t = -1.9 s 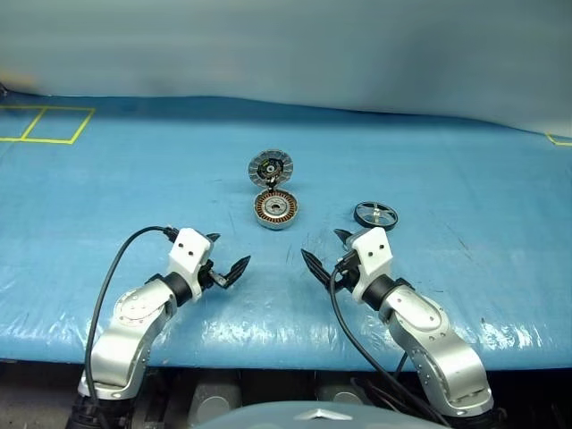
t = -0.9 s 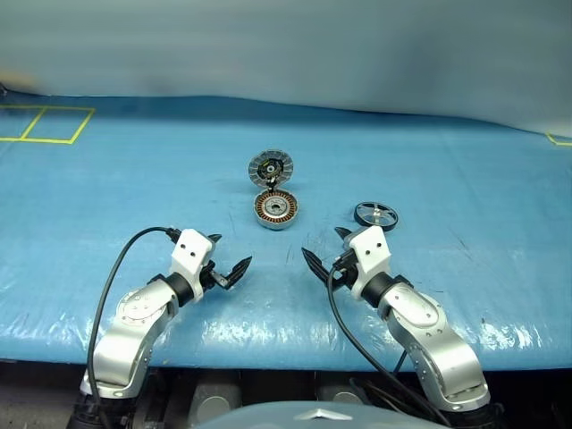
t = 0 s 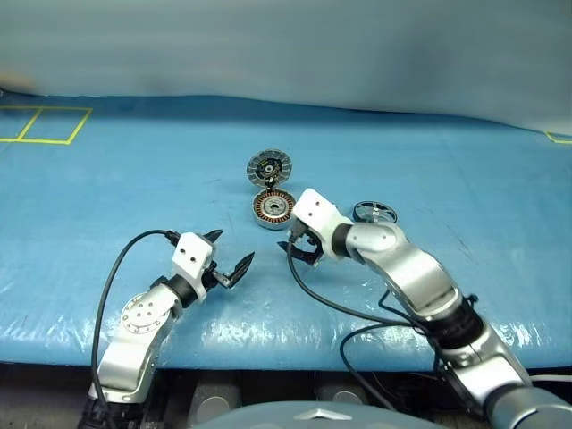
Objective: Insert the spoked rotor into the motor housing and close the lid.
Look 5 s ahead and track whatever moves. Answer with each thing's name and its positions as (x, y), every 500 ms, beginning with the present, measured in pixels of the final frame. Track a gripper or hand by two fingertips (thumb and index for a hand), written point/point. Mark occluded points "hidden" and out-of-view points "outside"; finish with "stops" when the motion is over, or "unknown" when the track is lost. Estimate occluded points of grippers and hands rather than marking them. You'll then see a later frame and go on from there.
round motor housing: (275, 209) (275, 209) (275, 214) (271, 236) (268, 252) (266, 256) (266, 256) (266, 256) (268, 256) stops
round metal motor lid: (270, 168) (270, 168) (270, 172) (273, 190) (271, 206) (269, 212) (269, 212) (269, 212) (270, 212) stops
left gripper: (223, 231)/(255, 252) (221, 237)/(255, 258) (218, 240)/(253, 260) (208, 240)/(243, 259) (205, 243)/(241, 260) (211, 245)/(245, 264) (219, 245)/(251, 267) (231, 247)/(261, 273) stops
right gripper: (277, 242)/(302, 215) (266, 237)/(287, 201) (261, 236)/(280, 199) (258, 252)/(278, 219) (254, 266)/(276, 233) (243, 259)/(272, 226) (262, 241)/(293, 219) (319, 237)/(357, 231) (333, 243)/(357, 239) (336, 262)/(348, 257) (281, 254)/(291, 245)

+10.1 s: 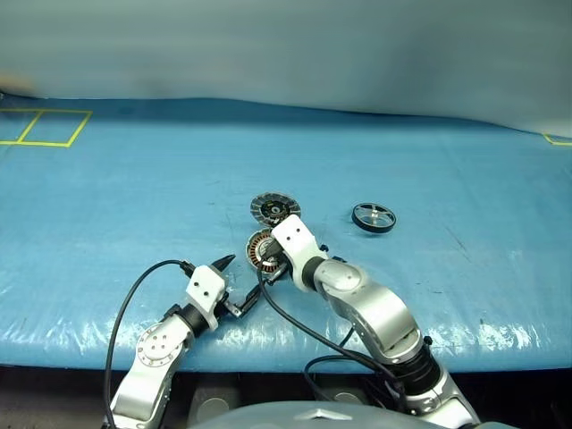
spoked rotor: (374, 218) (374, 218) (374, 218) (374, 218) (374, 219) (374, 221) (372, 223) (307, 262) (267, 245) (277, 241) (277, 245)
right gripper: (268, 251)/(273, 247) (282, 241)/(286, 238) (353, 219)/(359, 214) (366, 218)/(376, 206) (363, 221)/(379, 207) (366, 225)/(376, 214) (365, 228)/(372, 219) (312, 276)/(308, 247) (272, 260)/(273, 232) (276, 256)/(279, 228) (279, 263)/(283, 227)

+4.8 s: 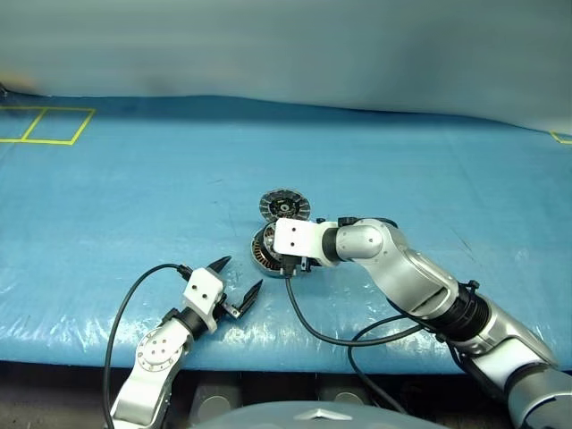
round metal motor lid: (284, 206) (278, 206) (278, 207) (277, 206) (276, 206) (275, 206) (274, 206) (271, 227) (269, 244) stops
left gripper: (231, 256)/(263, 279) (231, 256)/(263, 278) (232, 254)/(264, 277) (232, 256)/(264, 280) (232, 256)/(264, 280) (237, 256)/(269, 280) (242, 255)/(274, 281) (246, 255)/(278, 280) (247, 256)/(279, 282) (242, 258)/(275, 284) (239, 258)/(272, 284)
right gripper: (278, 259)/(282, 231) (281, 269)/(284, 222) (268, 249)/(273, 244) (263, 254)/(268, 248) (269, 246)/(273, 241) (273, 228)/(276, 223) (277, 209)/(279, 204) (253, 218)/(255, 214) (249, 231)/(252, 228) (268, 243)/(270, 239) (292, 252)/(296, 249)
human hand: outside outside outside outside outside outside outside outside outside (476, 240)/(469, 238) (353, 246)/(349, 232)

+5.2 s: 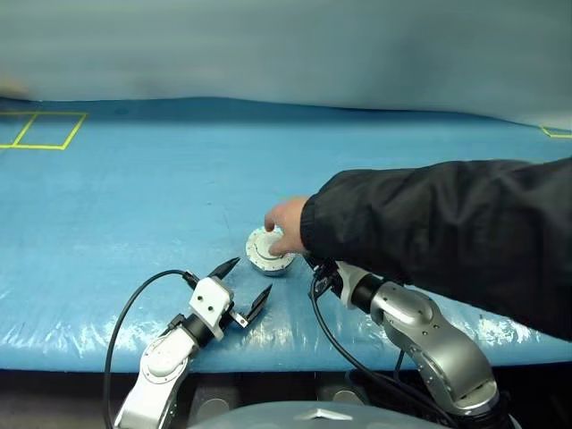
round metal motor lid: (269, 247) (269, 247) (269, 247) (272, 226) (270, 243) (265, 219) (269, 211) (269, 211) (268, 211) (266, 214) (267, 224)
right gripper: (302, 256)/(306, 252) (302, 256)/(306, 252) (301, 256)/(305, 252) (300, 255)/(304, 251) (299, 257)/(302, 254) (298, 256)/(301, 253) (298, 256)/(301, 253) (292, 261)/(301, 249) (309, 212)/(315, 209) (280, 176)/(283, 173) (247, 212)/(251, 207)
human hand: (271, 251)/(268, 229) (267, 265)/(252, 222) (268, 261)/(250, 230) (267, 219)/(262, 217) (287, 281)/(249, 226) (266, 215)/(253, 213) (273, 201)/(263, 194) outside outside outside outside

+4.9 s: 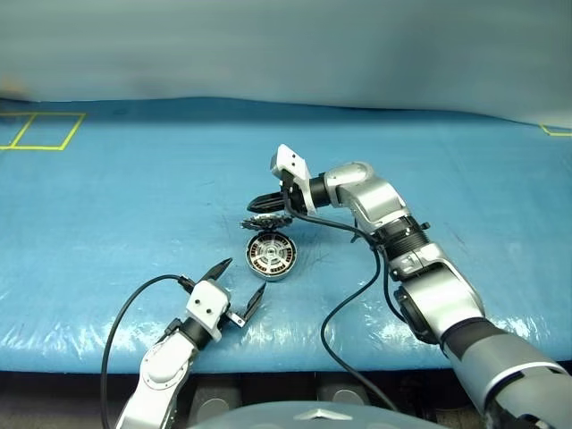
round metal motor lid: (266, 222) (268, 232) (270, 242) (271, 250) (271, 250) stops
left gripper: (232, 258)/(266, 282) (234, 258)/(267, 283) (235, 258)/(268, 283) (237, 257)/(270, 283) (237, 258)/(270, 284) (237, 258)/(270, 284) (234, 257)/(268, 281) (220, 250)/(254, 266) (228, 241)/(242, 249) (241, 237)/(243, 240) (251, 237)/(254, 240)
right gripper: (247, 209)/(249, 206) (250, 225)/(259, 213) (252, 240)/(269, 220) (252, 259)/(280, 225) (254, 258)/(278, 228) (256, 256)/(276, 232) (256, 256)/(276, 232) (256, 256)/(275, 232) (257, 256)/(276, 232) stops

